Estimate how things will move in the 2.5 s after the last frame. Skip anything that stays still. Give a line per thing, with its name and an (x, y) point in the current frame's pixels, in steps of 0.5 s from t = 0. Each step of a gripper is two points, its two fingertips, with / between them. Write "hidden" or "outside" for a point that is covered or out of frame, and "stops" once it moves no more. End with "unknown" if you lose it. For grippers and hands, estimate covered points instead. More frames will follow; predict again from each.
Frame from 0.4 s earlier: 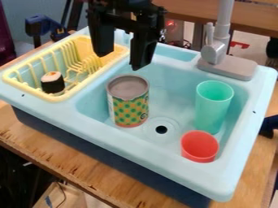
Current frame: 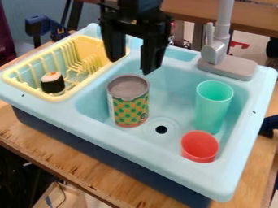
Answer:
green and yellow patterned can: (128, 101) (128, 101) (127, 103) (124, 109) (121, 114) (118, 119)
black robot gripper: (118, 60)/(148, 73) (130, 63)/(156, 74) (135, 71)/(159, 80) (129, 84)/(154, 95) (123, 98)/(150, 110) (118, 109)/(146, 122)

